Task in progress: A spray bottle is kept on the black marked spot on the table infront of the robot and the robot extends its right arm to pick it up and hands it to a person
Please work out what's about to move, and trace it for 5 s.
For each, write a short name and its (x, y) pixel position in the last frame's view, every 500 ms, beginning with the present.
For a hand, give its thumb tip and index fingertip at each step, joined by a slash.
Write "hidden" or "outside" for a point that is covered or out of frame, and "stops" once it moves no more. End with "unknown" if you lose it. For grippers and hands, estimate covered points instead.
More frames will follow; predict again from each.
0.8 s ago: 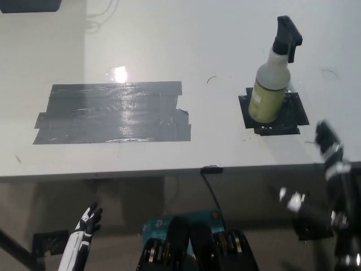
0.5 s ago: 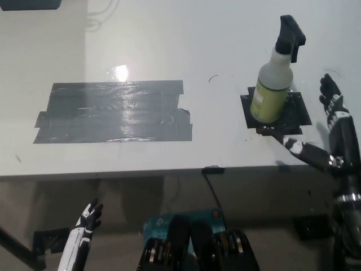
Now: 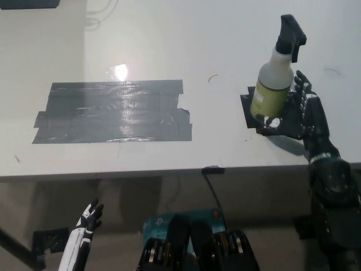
spray bottle with green label: (275, 77) (275, 77) (275, 77) (271, 75) (270, 73) (251, 79) (214, 84) (188, 81) (171, 40) hidden hidden
left robot hand: (102, 205)/(96, 199) (103, 204)/(97, 198) (103, 204)/(98, 198) (104, 202)/(99, 196) (105, 198)/(99, 192) (105, 196)/(100, 190) (107, 194)/(102, 189) (112, 201)/(104, 187) (116, 206)/(107, 186) (116, 203)/(109, 189) (115, 201)/(111, 194)
right robot hand: (256, 116)/(298, 71) (251, 103)/(293, 64) (243, 112)/(284, 78) (245, 95)/(279, 75) (245, 88)/(276, 75) (228, 95)/(256, 84) (194, 98)/(218, 91) (172, 93)/(192, 86) (175, 82)/(188, 64) (217, 119)/(229, 75) (265, 186)/(280, 120)
human hand: outside outside outside outside outside outside (184, 12)/(222, 47) (184, 18)/(207, 45) outside outside outside

